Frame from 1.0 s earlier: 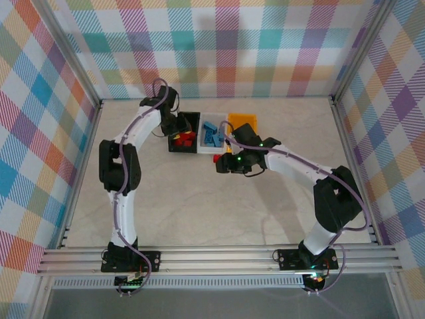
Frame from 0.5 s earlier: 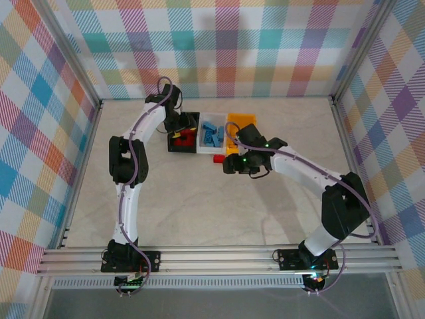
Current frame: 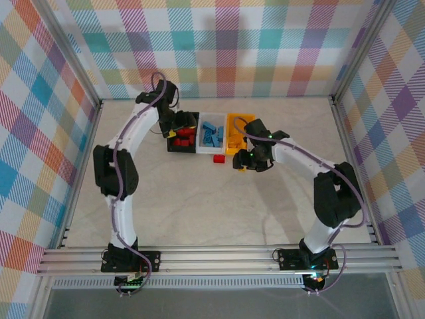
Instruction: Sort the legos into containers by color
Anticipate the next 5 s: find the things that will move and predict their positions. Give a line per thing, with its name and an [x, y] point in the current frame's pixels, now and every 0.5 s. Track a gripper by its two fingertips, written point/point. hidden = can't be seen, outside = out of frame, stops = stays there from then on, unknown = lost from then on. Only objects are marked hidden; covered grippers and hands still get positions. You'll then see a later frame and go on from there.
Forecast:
yellow lego brick: [242, 167] [242, 167] [242, 167] [245, 168] [245, 159] [244, 146] [243, 133] [242, 130] stops
robot's left gripper: [177, 134]/[193, 128] [178, 193]/[197, 189] [175, 187]/[195, 183] [174, 188]/[194, 184] [176, 187]/[196, 183] [178, 186]/[199, 182] [193, 178]/[214, 176] [207, 171]/[225, 171] [210, 164]/[227, 165] [213, 159]/[227, 161] [212, 160]/[222, 161]
robot's right gripper: [236, 167]/[249, 168] [234, 166]/[246, 167] [237, 166]/[248, 166] [241, 167]/[247, 167] [237, 150]/[243, 150] [235, 131]/[241, 132] [240, 129]/[250, 131] [254, 156]/[265, 159] [253, 156]/[264, 159] [252, 156]/[263, 159] [250, 157]/[260, 161]

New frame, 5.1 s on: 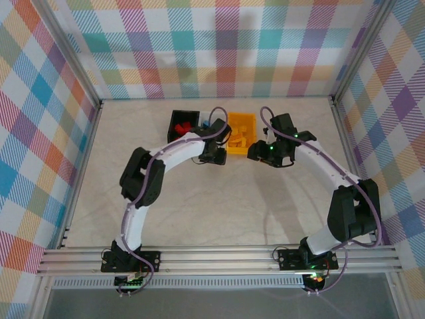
robot's left gripper: [209, 159]/[220, 160] [177, 124]/[187, 121] [179, 130]/[190, 127] [175, 127]/[191, 122] [146, 144]/[168, 136] [121, 172]/[147, 165] [112, 179]/[138, 171] [117, 172]/[143, 167] [122, 164]/[147, 161] [137, 159]/[160, 159] [133, 159]/[155, 156]
robot's right gripper: [250, 157]/[260, 160] [249, 163]/[259, 166] [254, 163]/[264, 166] [260, 152]/[273, 156] [269, 143]/[284, 145] [275, 147]/[290, 147] [281, 150]/[297, 148] [280, 154]/[296, 152] [279, 153]/[300, 152] stops

